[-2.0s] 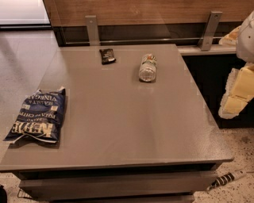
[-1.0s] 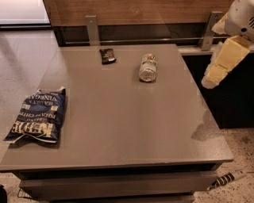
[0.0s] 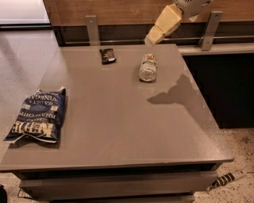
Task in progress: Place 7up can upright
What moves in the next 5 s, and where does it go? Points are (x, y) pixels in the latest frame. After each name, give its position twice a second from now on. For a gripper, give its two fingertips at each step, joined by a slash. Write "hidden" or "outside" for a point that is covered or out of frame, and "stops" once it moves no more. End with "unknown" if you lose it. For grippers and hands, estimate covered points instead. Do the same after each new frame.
robot gripper with yellow fingers: (148, 43)/(192, 20) (144, 41)/(193, 32) (142, 40)/(192, 36) (138, 41)/(189, 36) (136, 46)/(189, 38) (137, 48)/(189, 42) (135, 50)/(185, 45) (133, 51)/(183, 47) (132, 53)/(181, 50) (131, 54)/(179, 53) (129, 55)/(177, 59)

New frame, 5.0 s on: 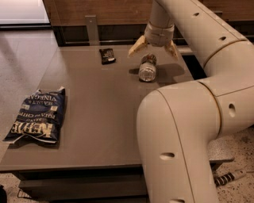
silver 7up can: (148, 68) (148, 68) (148, 67) (149, 67) (149, 66) (149, 66) (150, 65) (159, 60) (165, 54) (162, 42) (158, 31)
robot gripper with yellow fingers: (129, 55)/(177, 59) (131, 60)/(172, 66) (133, 64)/(167, 68) (136, 66)/(163, 68) (138, 68)/(158, 68) (139, 68)/(158, 68) (140, 67)/(160, 67) (147, 61)/(168, 61) (153, 56)/(175, 56) (150, 44)/(167, 42) (148, 32)/(159, 28)

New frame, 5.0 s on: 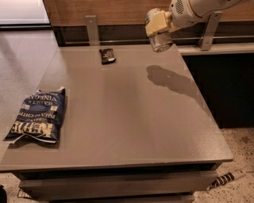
silver 7up can: (158, 31) (155, 30) (153, 34) (152, 36) (151, 38) (153, 42) (151, 44) (148, 47) (147, 52) (147, 57) (143, 61)
robot gripper with yellow fingers: (148, 32)/(159, 28) (145, 33)/(154, 27) (144, 39)/(150, 29) (144, 42)/(150, 30) (144, 46)/(150, 32) (146, 47)/(152, 34) (145, 49)/(151, 36) (142, 53)/(148, 40) (141, 58)/(148, 45) (141, 63)/(148, 50) (137, 67)/(144, 54)

